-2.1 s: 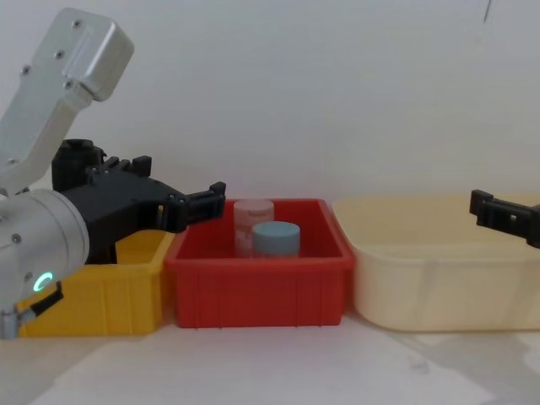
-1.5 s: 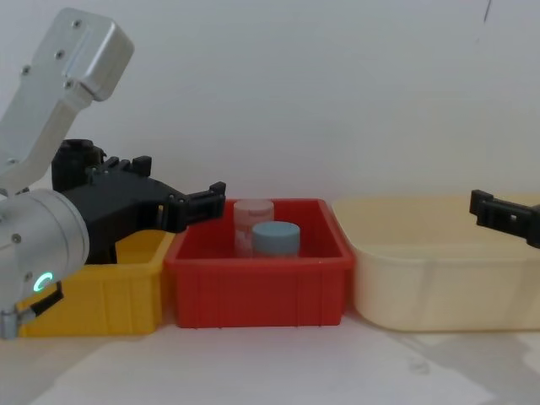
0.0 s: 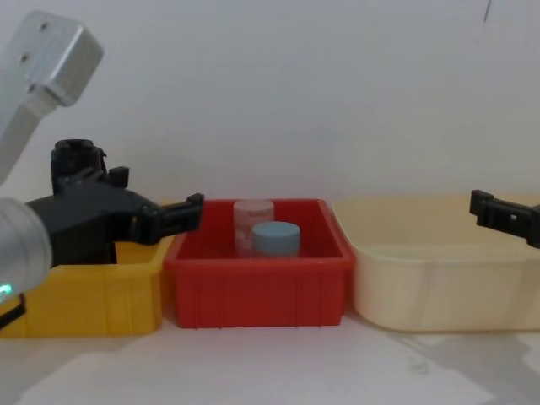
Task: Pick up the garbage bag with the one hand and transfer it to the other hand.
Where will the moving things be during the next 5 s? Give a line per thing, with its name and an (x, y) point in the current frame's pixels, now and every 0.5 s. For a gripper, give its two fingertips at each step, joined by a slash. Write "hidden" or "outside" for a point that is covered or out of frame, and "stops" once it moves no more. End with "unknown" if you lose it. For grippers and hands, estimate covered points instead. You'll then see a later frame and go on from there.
black garbage bag roll: (81, 225) (81, 225) (81, 225) (81, 225) (81, 225) (82, 225) (84, 225) (86, 225) (115, 182) (150, 129) (185, 76)
robot's left gripper: (132, 174)/(203, 203) (72, 198)/(144, 224) (35, 193)/(107, 216) (19, 171)/(89, 195) (25, 156)/(92, 181) (33, 163)/(99, 184) (56, 171)/(118, 192) (78, 176)/(120, 190) (90, 169)/(116, 179) (118, 87)/(140, 95) (181, 6)/(203, 14)
robot's right gripper: (473, 197)/outside (473, 197)/outside (473, 197)/outside (473, 197)/outside (473, 197)/outside (473, 197)/outside (474, 197)/outside (473, 197)/outside (473, 197)/outside (473, 197)/outside (455, 199)/(527, 181)

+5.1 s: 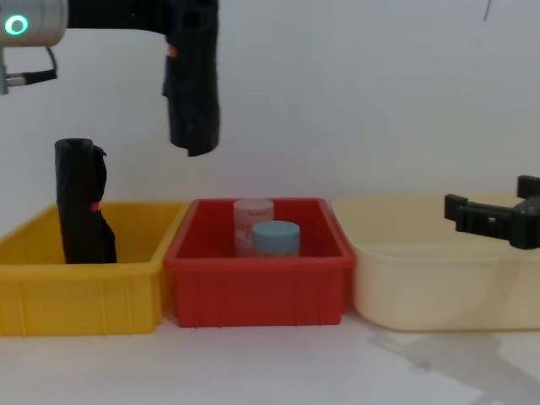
black garbage bag roll: (192, 66) (257, 77) (316, 89) (355, 101) (370, 113) (368, 122) (360, 121) (360, 117) (368, 109) (368, 103) (368, 102)
robot's left gripper: (195, 5)/(217, 13) (271, 19)/(290, 26) (330, 31)/(348, 38) (376, 40)/(391, 46) (392, 57)/(406, 65) (394, 66)/(409, 74) (395, 68)/(409, 77) (399, 64)/(412, 74) (409, 40)/(421, 52) (408, 35)/(420, 47) (409, 33)/(421, 46)
robot's right gripper: (447, 202)/(517, 180) (405, 190)/(465, 159) (367, 171)/(423, 145) (335, 169)/(390, 149) (315, 162)/(368, 145) (311, 155)/(351, 144) (311, 152)/(345, 143) (311, 150)/(342, 142) (311, 150)/(342, 142) (309, 148)/(344, 139) (302, 148)/(352, 136)

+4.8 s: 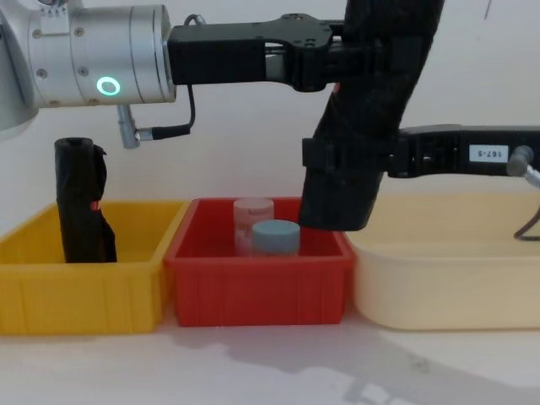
black garbage bag roll: (367, 102) (369, 102) (371, 101) (380, 101) (396, 102) (413, 103) (422, 160) (425, 255) stops
robot's left gripper: (408, 34)/(420, 46) (408, 33)/(420, 46) (408, 32)/(422, 47) (386, 28)/(416, 57) (308, 22)/(343, 48) (214, 28)/(247, 44) (163, 47)/(197, 61) (147, 54)/(182, 66) (142, 56)/(177, 68) stops
robot's right gripper: (303, 148)/(351, 137) (310, 145)/(343, 137) (315, 144)/(341, 138) (324, 147)/(350, 140) (339, 159)/(365, 151) (368, 151)/(394, 143) (399, 122)/(433, 114) (428, 112)/(485, 97) (415, 127)/(472, 104) (336, 184)/(389, 155) (258, 218)/(311, 186)

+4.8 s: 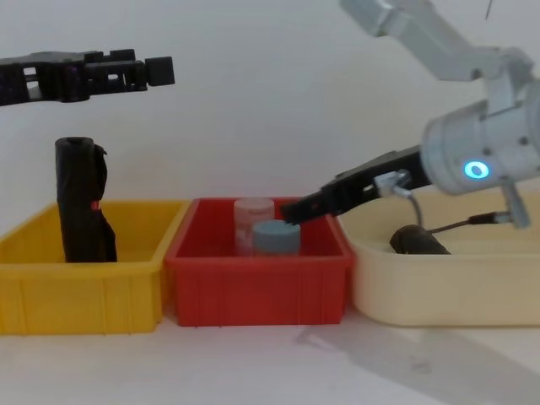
toothpick jar with blue lid: (276, 259) (276, 259) (276, 259) (278, 259) (280, 258) (282, 258) (298, 218) (328, 171) (426, 143) (483, 245) (507, 247)
robot's right gripper: (284, 210)/(337, 179) (230, 205)/(286, 177) (219, 194)/(277, 172) (241, 219)/(297, 198) (251, 242)/(307, 222) (253, 246)/(297, 231) (250, 221)/(288, 212) (302, 146)/(341, 143) (403, 119)/(443, 115) (432, 113)/(496, 98) (405, 131)/(471, 106)

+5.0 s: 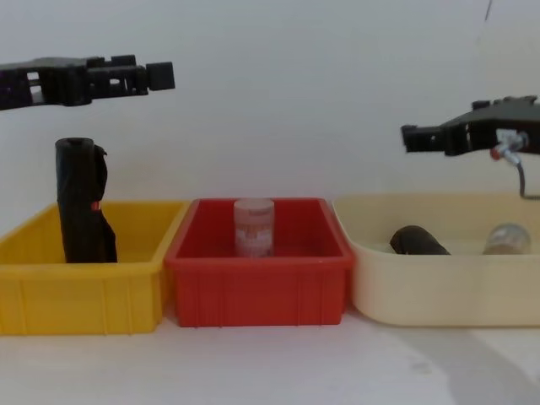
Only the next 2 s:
toothpick jar with blue lid: (507, 247) (482, 247) (489, 247) stops
robot's left gripper: (141, 62)/(175, 73) (150, 82)/(183, 93) (154, 88)/(187, 98) (155, 89)/(188, 100) (192, 95)/(222, 103)
robot's right gripper: (405, 131)/(471, 106) (356, 176)/(423, 142) (337, 193)/(406, 155) (332, 198)/(401, 159) (330, 199)/(399, 161)

